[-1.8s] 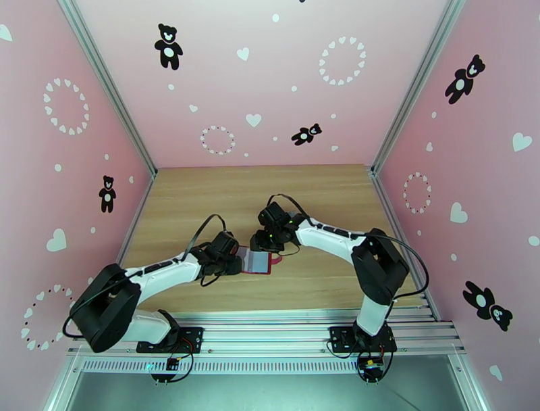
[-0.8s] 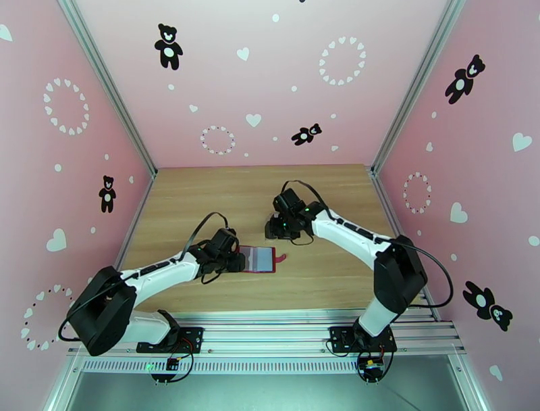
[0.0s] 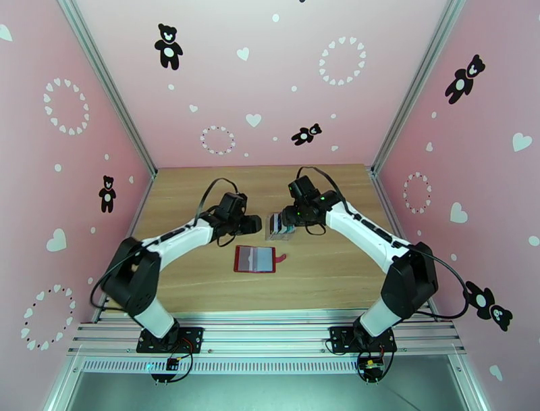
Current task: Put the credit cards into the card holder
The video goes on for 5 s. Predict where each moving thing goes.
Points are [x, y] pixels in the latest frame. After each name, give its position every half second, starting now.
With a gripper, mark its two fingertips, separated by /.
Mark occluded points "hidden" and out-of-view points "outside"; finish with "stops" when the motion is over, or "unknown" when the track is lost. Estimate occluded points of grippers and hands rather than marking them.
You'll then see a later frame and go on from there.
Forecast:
left gripper: [260, 227]/[260, 222] [268, 225]/[268, 219] [270, 226]/[270, 220] stops

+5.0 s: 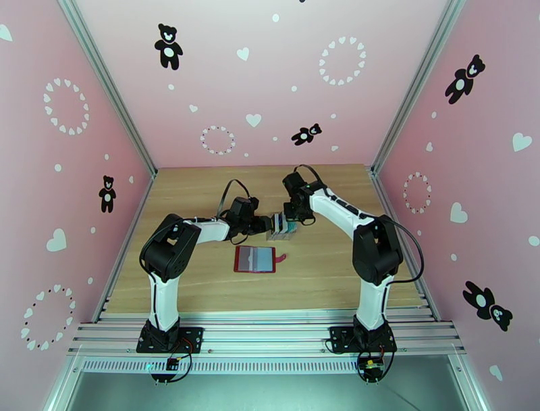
teal credit card: [290, 222] [289, 222] [289, 222] [289, 222] [290, 221] [290, 219] [288, 218] [277, 228] [267, 237] [262, 244] [261, 251]
left gripper: [271, 228]/[271, 222] [271, 228]/[271, 222] [271, 228]/[271, 222] [271, 228]/[271, 222] [271, 228]/[271, 222] [271, 228]/[271, 222] [269, 228]/[269, 222] [260, 232]/[260, 226] [250, 241]/[250, 235] [243, 253]/[243, 247] [240, 259]/[240, 253]
right gripper: [287, 218]/[289, 212] [285, 219]/[289, 214] [285, 219]/[288, 215] [285, 220]/[288, 216] [287, 217]/[289, 214] [288, 214]/[290, 212] [290, 215]/[290, 212] [282, 226]/[282, 224] [273, 236]/[273, 234] [268, 244]/[268, 241] [267, 250]/[267, 248]

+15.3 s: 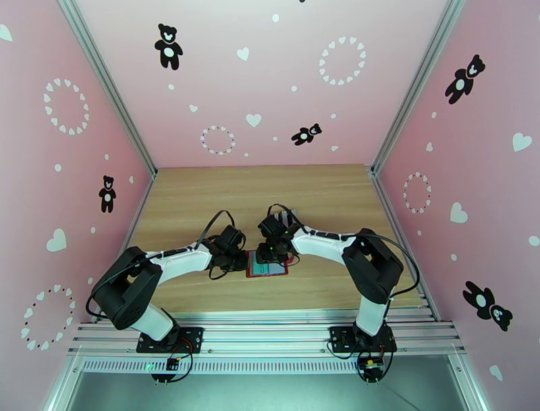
right gripper: [257, 260]/[257, 255] [257, 260]/[257, 255] [257, 260]/[257, 255] [256, 261]/[256, 256] [254, 261]/[254, 256] [252, 261]/[252, 256] [252, 261]/[252, 256] [256, 256]/[256, 251] [260, 254]/[260, 249] [265, 253]/[265, 248] [268, 252]/[268, 247]

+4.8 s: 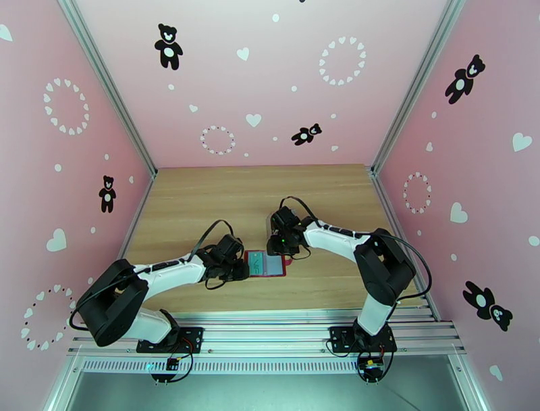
left gripper: [248, 272]/[248, 267] [248, 272]/[248, 267] [249, 272]/[249, 267] [249, 271]/[249, 266] [253, 271]/[253, 266] [257, 270]/[257, 265] stops
right gripper: [268, 252]/[268, 247] [267, 253]/[267, 248] [267, 253]/[267, 248] [266, 254]/[266, 249] [264, 256]/[264, 251] [261, 257]/[261, 252] [258, 257]/[258, 252] [256, 256]/[256, 251] stops

